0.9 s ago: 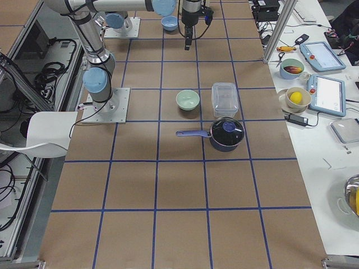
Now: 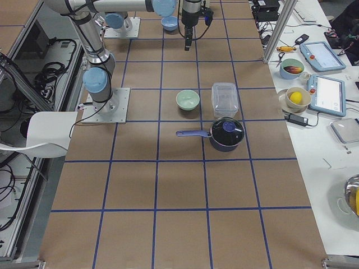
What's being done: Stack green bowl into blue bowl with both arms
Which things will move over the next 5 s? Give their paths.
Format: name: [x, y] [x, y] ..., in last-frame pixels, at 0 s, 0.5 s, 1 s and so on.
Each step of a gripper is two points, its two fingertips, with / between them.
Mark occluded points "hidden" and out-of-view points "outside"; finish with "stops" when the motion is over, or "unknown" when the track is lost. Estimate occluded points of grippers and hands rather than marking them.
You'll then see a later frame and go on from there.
green bowl: [187, 100] [187, 100] [187, 100] [187, 100] [187, 100] [187, 100] [187, 100] [188, 98] [192, 93] [196, 87] [199, 73]
blue bowl: [170, 23] [170, 23] [170, 23] [170, 23] [170, 23] [171, 26] [178, 34] [182, 39] hidden hidden hidden
left gripper: outside outside outside outside [170, 28]/[171, 25] [173, 32]/[174, 30] [180, 40]/[180, 37] [186, 45]/[187, 43] [192, 46]/[192, 43] [198, 47]/[197, 44] [200, 33]/[199, 30]
right gripper: [187, 50]/[188, 46] [187, 50]/[188, 46] [190, 64]/[192, 60] [194, 81]/[196, 76] [196, 99]/[198, 94] [192, 114]/[195, 109] [190, 112]/[191, 108] [189, 109]/[190, 106] [194, 103]/[195, 100] [198, 98]/[199, 95] [201, 84]/[202, 81]

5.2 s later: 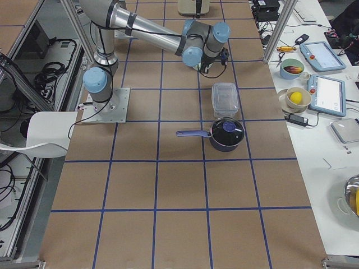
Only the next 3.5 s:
green bowl: [200, 62] [197, 58] [195, 53] stops
right gripper: [203, 72]/[203, 69] [201, 65]/[201, 62] [199, 58]/[199, 55] [200, 58]/[199, 55] [201, 59]/[200, 55] [201, 58]/[200, 54] [197, 56]/[197, 51] [193, 53]/[195, 48]

